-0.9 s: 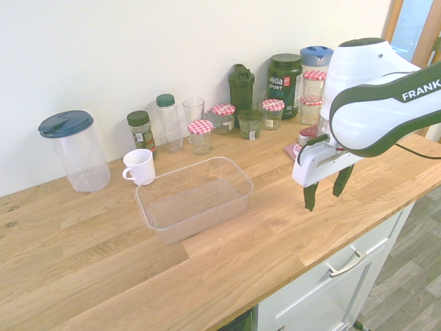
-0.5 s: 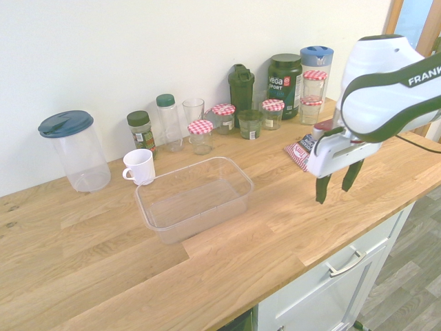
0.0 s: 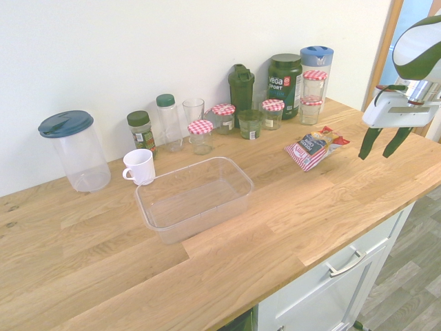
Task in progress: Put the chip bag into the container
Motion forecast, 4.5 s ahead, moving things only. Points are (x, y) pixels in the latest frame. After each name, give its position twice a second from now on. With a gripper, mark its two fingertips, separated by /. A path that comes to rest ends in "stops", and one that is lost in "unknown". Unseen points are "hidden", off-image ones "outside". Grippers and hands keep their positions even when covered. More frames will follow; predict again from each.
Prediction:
red and white potato chip bag: (316, 148) (316, 148) (315, 147) (312, 146) (307, 144) (284, 145) (250, 149) (215, 152) (206, 189) (209, 195)
robot gripper: (362, 159)/(385, 157) (335, 146)/(357, 147) (327, 143)/(348, 144) (324, 141)/(338, 141) (321, 139)/(327, 139) (298, 138)/(301, 138) (262, 139)/(265, 138) (225, 139)/(228, 138) (213, 176)/(216, 174) (215, 181)/(219, 179)

